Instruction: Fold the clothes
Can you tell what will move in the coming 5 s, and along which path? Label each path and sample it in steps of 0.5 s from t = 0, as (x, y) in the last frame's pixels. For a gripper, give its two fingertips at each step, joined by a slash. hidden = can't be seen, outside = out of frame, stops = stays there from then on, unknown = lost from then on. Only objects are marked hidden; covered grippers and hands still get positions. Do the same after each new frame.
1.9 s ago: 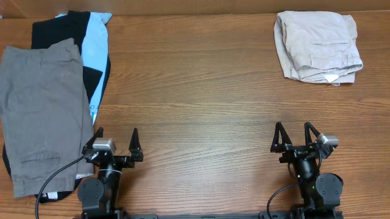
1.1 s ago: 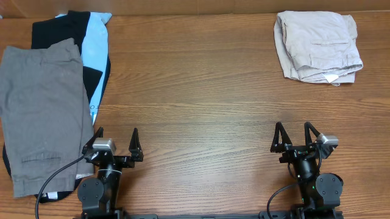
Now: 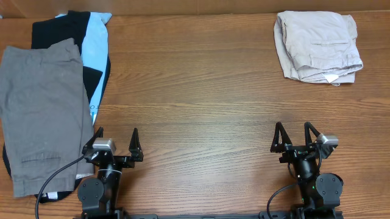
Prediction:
robot's left gripper: (104, 128)/(135, 129) (104, 128)/(135, 129) (104, 128)/(135, 129) (104, 128)/(135, 129) (104, 128)/(136, 129) (95, 120)/(130, 119) (94, 108)/(128, 106) (67, 101)/(98, 96) (75, 108)/(87, 107) (83, 111)/(84, 111) (75, 100)/(75, 100)
robot's right gripper: (278, 125)/(305, 124) (278, 125)/(305, 124) (278, 125)/(305, 124) (278, 125)/(305, 124) (278, 125)/(305, 122) (278, 122)/(307, 120) (268, 94)/(296, 95) (255, 96)/(277, 98) stops

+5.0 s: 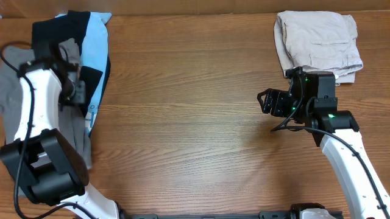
grey shorts: (45, 113) (110, 99) (163, 90) (183, 86) (183, 86) (183, 86) (184, 86) (182, 85) (180, 82) (183, 79) (185, 76)
robot's left gripper: (75, 100)/(75, 100) (134, 75)/(134, 75) (211, 69)/(216, 72) (201, 72)/(224, 84) (220, 107)/(240, 126) (214, 112)/(231, 132) (231, 123)/(240, 148) (228, 128)/(229, 130) (220, 102)/(220, 102) (216, 80)/(216, 80) (222, 63)/(222, 63)
robot's right gripper: (258, 98)/(277, 100) (259, 100)/(277, 102) (283, 101)/(301, 107) (277, 103)/(297, 106) (275, 97)/(293, 103) (283, 94)/(300, 103) (284, 95)/(302, 104) (284, 95)/(302, 104) (284, 95)/(299, 102) (250, 96)/(264, 99) (242, 110)/(258, 112)

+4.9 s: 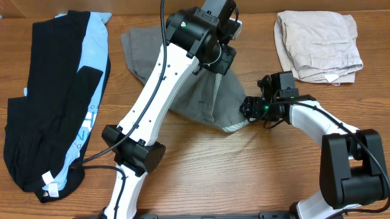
grey shorts: (185, 76) (190, 73) (208, 61) (223, 53) (206, 100) (210, 128) (209, 117) (207, 105) (209, 98) (210, 91) (210, 87)
robot's left gripper: (222, 64)/(222, 64) (219, 60)/(219, 61) (170, 6)/(170, 6) outside (87, 49)/(87, 49) (69, 106)/(69, 106) (114, 81)/(114, 81) (136, 34)/(139, 33) (126, 21)/(155, 20) (126, 42)/(159, 49) (132, 49)/(162, 55)
robot's right gripper: (240, 110)/(257, 111) (243, 118)/(244, 118) (274, 71)/(274, 71) (335, 37)/(335, 37) (345, 72)/(345, 72) (345, 130)/(345, 130) (300, 61)/(300, 61) (268, 33)/(268, 33) (241, 22)/(266, 23) (241, 61)/(268, 65) (230, 76)/(256, 80)

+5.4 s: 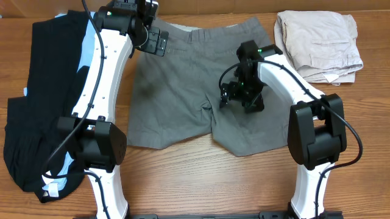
grey shorts: (210, 87) (211, 88) (228, 105) (229, 106) (212, 110) (186, 116) (186, 116) (186, 116) (185, 113) (183, 101) (174, 93)
robot's left gripper: (132, 38)/(162, 45) (134, 39)/(163, 47) (146, 40)/(172, 48) (158, 59)/(171, 63) (142, 82)/(142, 82) (100, 102)/(113, 99) (147, 38)/(169, 46) (180, 60)/(195, 73) (189, 72)/(202, 87) (181, 53)/(199, 64) (146, 45)/(167, 45)
robot's right gripper: (221, 107)/(245, 111) (229, 116)/(253, 122) (261, 116)/(285, 129) (266, 100)/(291, 108) (266, 98)/(290, 105) (255, 92)/(280, 99) (257, 92)/(282, 101) (259, 92)/(284, 101) (260, 90)/(285, 99) stops

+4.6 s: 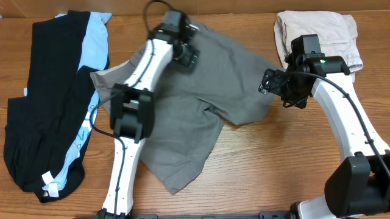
grey shorts: (180, 99) (173, 91) (168, 87) (168, 87) (171, 87) (178, 86) (184, 85) (187, 86) stops
robot's left gripper: (173, 50)/(193, 58) (147, 46)/(168, 46) (146, 26)/(172, 27) (145, 33)/(172, 35) (146, 35)/(174, 37) (145, 32)/(172, 35) (145, 30)/(172, 33) (142, 31)/(170, 35) (135, 31)/(165, 37) (129, 19)/(163, 27) (150, 41)/(179, 49)
robot's right gripper: (260, 90)/(285, 100) (259, 85)/(284, 95) (242, 89)/(264, 97) (232, 94)/(248, 100) (238, 95)/(238, 95) (248, 92)/(249, 92) (260, 56)/(260, 56) (270, 87)/(288, 95) (255, 88)/(277, 95) (227, 105)/(246, 106) (226, 114)/(242, 116)

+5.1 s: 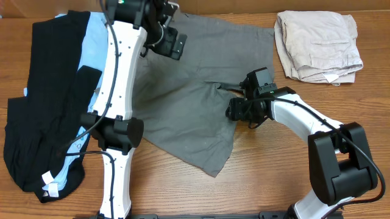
grey shorts: (188, 86) (191, 89) (196, 90) stops
robot's right gripper: (226, 114)/(241, 116) (229, 118)/(229, 118) (235, 108)/(235, 108) (218, 124)/(232, 122) (248, 100)/(266, 103) (239, 113)/(252, 117) (224, 110)/(236, 112) (231, 110)/(231, 110) (266, 102)/(266, 102) (242, 101)/(251, 103) (237, 101)/(239, 101)

